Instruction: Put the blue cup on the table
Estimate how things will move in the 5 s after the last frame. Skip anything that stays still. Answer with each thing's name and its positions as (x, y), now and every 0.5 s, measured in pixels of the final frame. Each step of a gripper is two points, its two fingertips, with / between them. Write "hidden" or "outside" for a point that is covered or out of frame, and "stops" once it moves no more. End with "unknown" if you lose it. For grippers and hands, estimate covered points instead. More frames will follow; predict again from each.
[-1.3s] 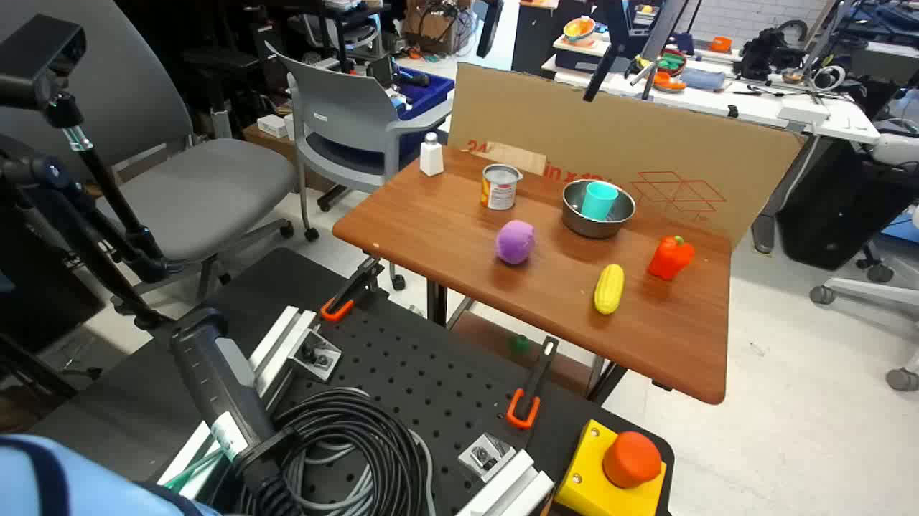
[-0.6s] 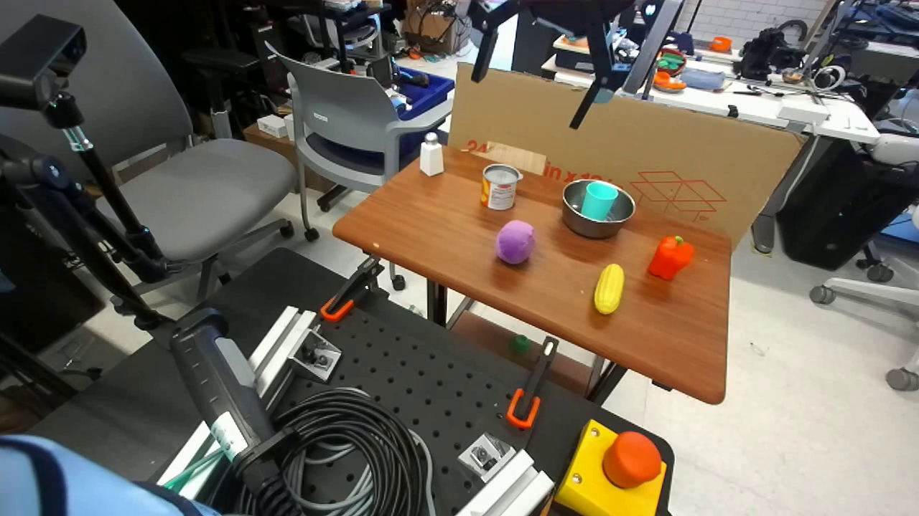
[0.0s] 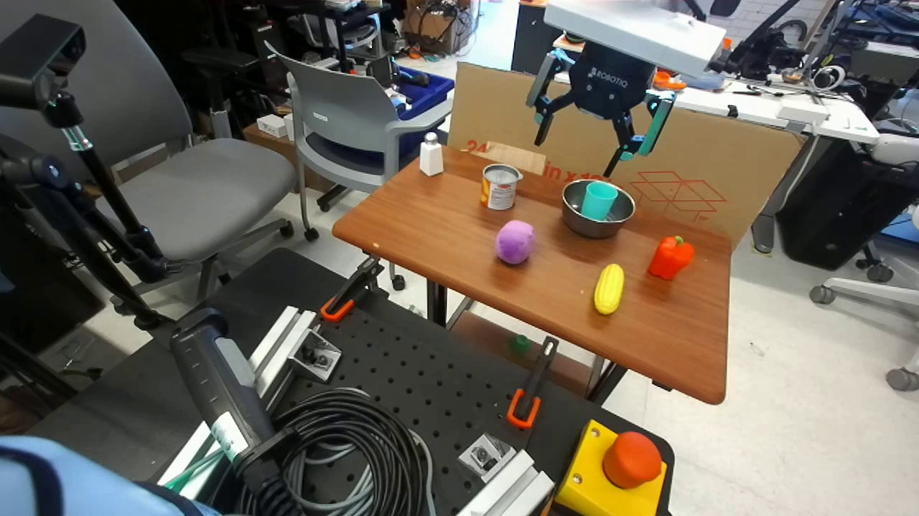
blue plastic cup: (597, 204) (597, 204) (597, 204) (597, 204) (599, 202) (580, 188) (548, 168) (515, 148) (489, 172) (465, 200) (447, 221)
gripper: (605, 174)/(542, 147) (638, 187)/(581, 167) (646, 189)/(591, 171) (631, 206)/(580, 189) (615, 207)/(590, 199) (616, 175)/(593, 169) (598, 115)/(572, 110) (533, 142)/(507, 136) (466, 197)/(441, 192) (456, 216)/(432, 214) (475, 226)/(426, 227)

